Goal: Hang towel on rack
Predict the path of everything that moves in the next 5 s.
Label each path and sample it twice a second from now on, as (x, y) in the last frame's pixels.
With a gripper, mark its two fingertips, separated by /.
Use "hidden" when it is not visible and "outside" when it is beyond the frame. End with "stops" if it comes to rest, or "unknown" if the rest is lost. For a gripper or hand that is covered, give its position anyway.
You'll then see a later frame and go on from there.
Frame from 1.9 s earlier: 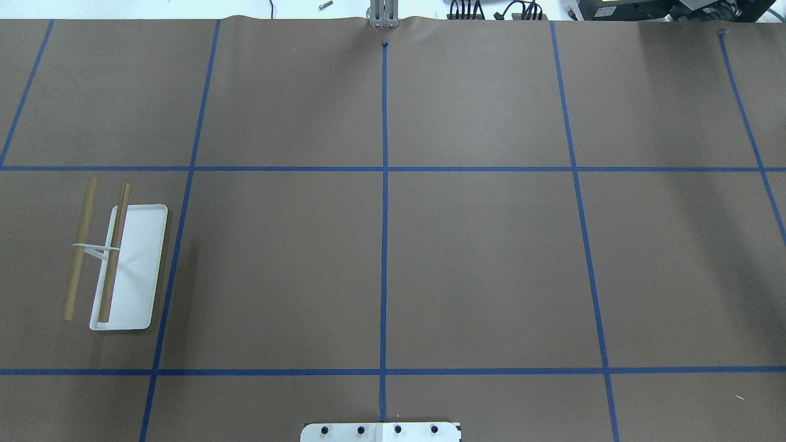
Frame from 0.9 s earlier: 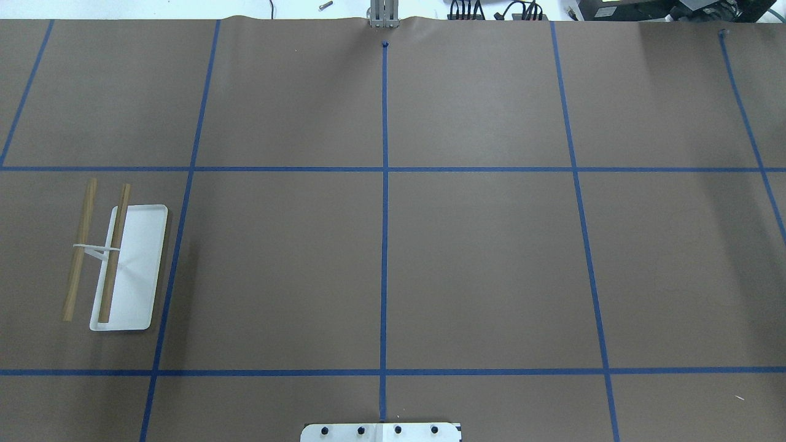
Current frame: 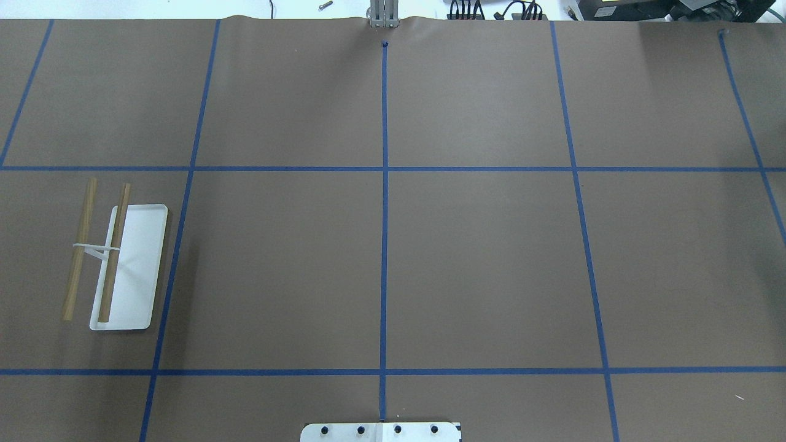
blue and grey towel: hidden hidden hidden (780, 103) (727, 112) (629, 130) (543, 136) (459, 140) (389, 137) (372, 116) (365, 106)
robot's left gripper: outside outside outside outside outside outside (108, 112)/(148, 81) (245, 131)/(265, 76) (306, 136)/(309, 77) (324, 146)/(322, 86) (334, 148)/(329, 91)
robot's right gripper: outside outside outside outside outside (677, 94)/(678, 94) (525, 123)/(526, 123) (430, 99)/(432, 100) (398, 76)/(399, 77) (386, 52)/(387, 53) (375, 37)/(376, 39)

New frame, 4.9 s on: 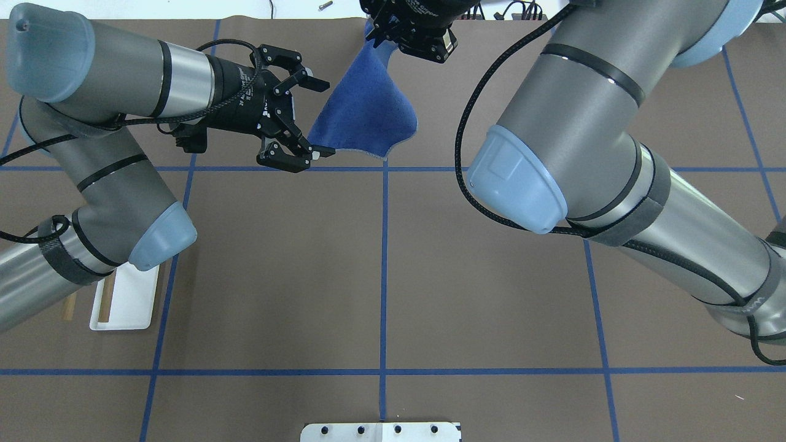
blue and grey towel: (365, 106) (365, 107) (350, 121) (335, 135) (283, 134) (201, 122) (178, 104) (176, 137) (172, 182) (169, 227) (143, 246)
robot's left gripper: (333, 149)/(328, 90) (339, 135)/(336, 109) (338, 122)/(338, 121) (331, 109)/(331, 108) (260, 102)/(261, 101) (180, 82)/(181, 82) (170, 50)/(171, 50) (121, 94)/(121, 94) (151, 165)/(152, 165) (169, 202)/(170, 202) (106, 227)/(106, 227)
robot's right gripper: (376, 39)/(378, 41) (373, 35)/(374, 37) (373, 31)/(378, 36) (366, 13)/(409, 55) (381, 17)/(436, 66) (396, 26)/(448, 72) (406, 31)/(456, 75) (444, 37)/(491, 79) (471, 42)/(518, 81) stops

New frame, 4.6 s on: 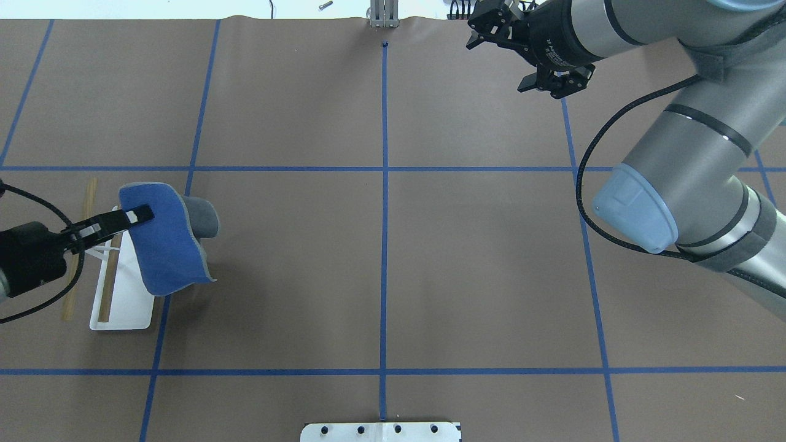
blue and grey towel: (168, 237) (136, 249) (103, 260) (87, 263) (78, 263) (71, 260) (71, 259) (97, 264) stops
robot's left gripper: (158, 208)/(158, 208) (96, 230)/(96, 230) (56, 239)/(56, 239) (37, 245)/(38, 245) (24, 237)/(24, 236) (17, 234)/(19, 232) (7, 241)/(15, 231) (3, 244)/(14, 234) (1, 215)/(15, 201) outside outside
robot's right gripper: (474, 44)/(521, 83) (472, 43)/(519, 82) (468, 39)/(515, 79) (466, 41)/(514, 81) (466, 42)/(513, 81) (466, 43)/(513, 83) (467, 44)/(514, 83) (467, 44)/(514, 83) (473, 39)/(521, 79) (539, 44)/(589, 76) (645, 74)/(699, 83)

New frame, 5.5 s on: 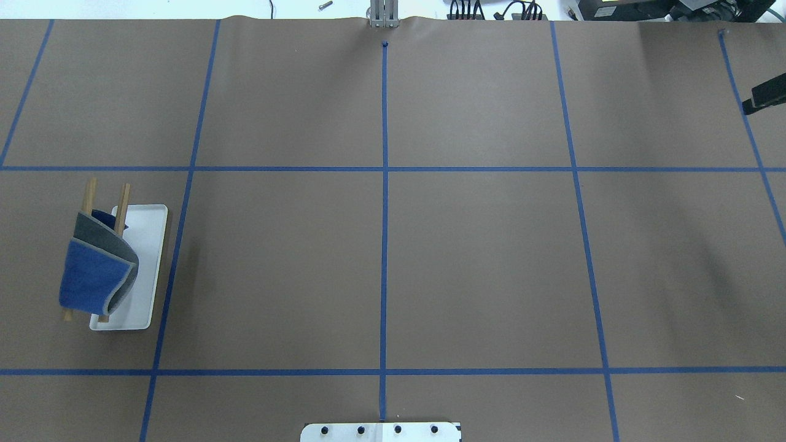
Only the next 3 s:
robot's right gripper: (748, 107)/outside outside outside outside outside outside outside

